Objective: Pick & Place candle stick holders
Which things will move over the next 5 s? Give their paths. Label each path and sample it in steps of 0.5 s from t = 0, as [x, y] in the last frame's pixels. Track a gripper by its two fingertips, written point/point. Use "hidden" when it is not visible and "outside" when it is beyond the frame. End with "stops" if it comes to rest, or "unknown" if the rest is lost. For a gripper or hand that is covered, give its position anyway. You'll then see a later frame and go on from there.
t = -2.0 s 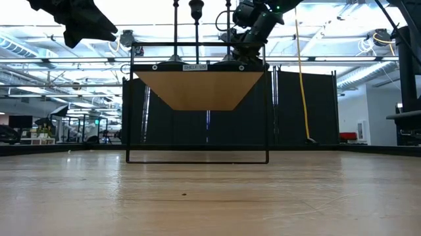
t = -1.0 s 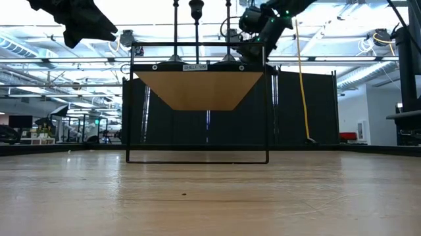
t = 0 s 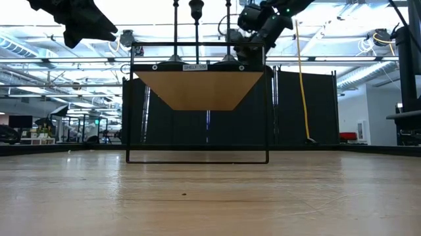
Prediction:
robot's right gripper: [238, 81]/[238, 81] [233, 78]/[233, 78] [308, 56]/[308, 56] [396, 9]/[396, 9] outside outside outside outside outside outside outside

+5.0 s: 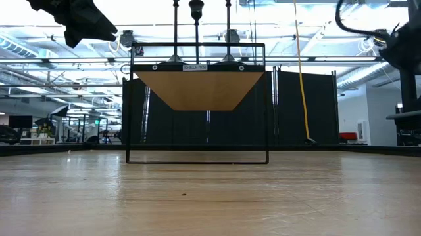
grey patterned cylindrical candle holder: hidden [362, 53] [329, 39] [278, 33] [243, 41] [220, 51] [214, 62] [211, 62] [210, 65] [210, 69] [210, 70]
robot's right gripper: outside [409, 51]/[409, 51] [340, 35]/[340, 35] [289, 34]/[289, 34] [255, 46]/[255, 46] [238, 62]/[238, 62] [228, 69]/[228, 69] [225, 69]/[225, 69] [222, 70]/[222, 70] [216, 66]/[216, 67] [239, 52]/[239, 52]

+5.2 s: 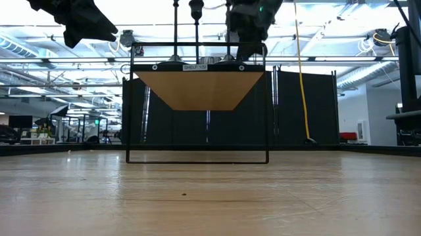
robot's left gripper: [117, 39]/[118, 32] [117, 39]/[118, 32] [117, 39]/[118, 32] [117, 39]/[118, 32] [117, 39]/[118, 32] [116, 39]/[117, 31] [117, 37]/[118, 29] [119, 28]/[118, 19] [121, 32]/[118, 22] [94, 23]/[90, 13] [90, 22]/[85, 13]
robot's right gripper: [240, 64]/[240, 64] [231, 75]/[231, 75] [229, 76]/[229, 76] [219, 69]/[219, 69] [214, 71]/[214, 71] [226, 56]/[226, 56] [268, 36]/[268, 36] [286, 27]/[286, 27] [306, 48]/[306, 48] [332, 39]/[332, 39] [332, 48]/[332, 48]

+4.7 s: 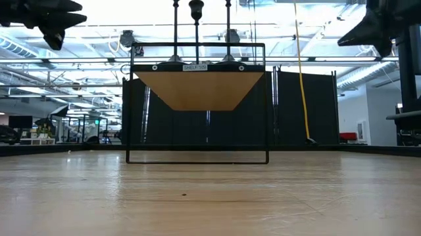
robot's left gripper: [88, 19]/[83, 9] [93, 31]/[89, 22] [93, 32]/[89, 23] [95, 33]/[90, 25] [101, 55]/[96, 47] [102, 63]/[98, 56] stops
robot's right gripper: [337, 39]/[337, 39] [332, 56]/[332, 56] [330, 76]/[330, 77] [326, 80]/[326, 81] stops

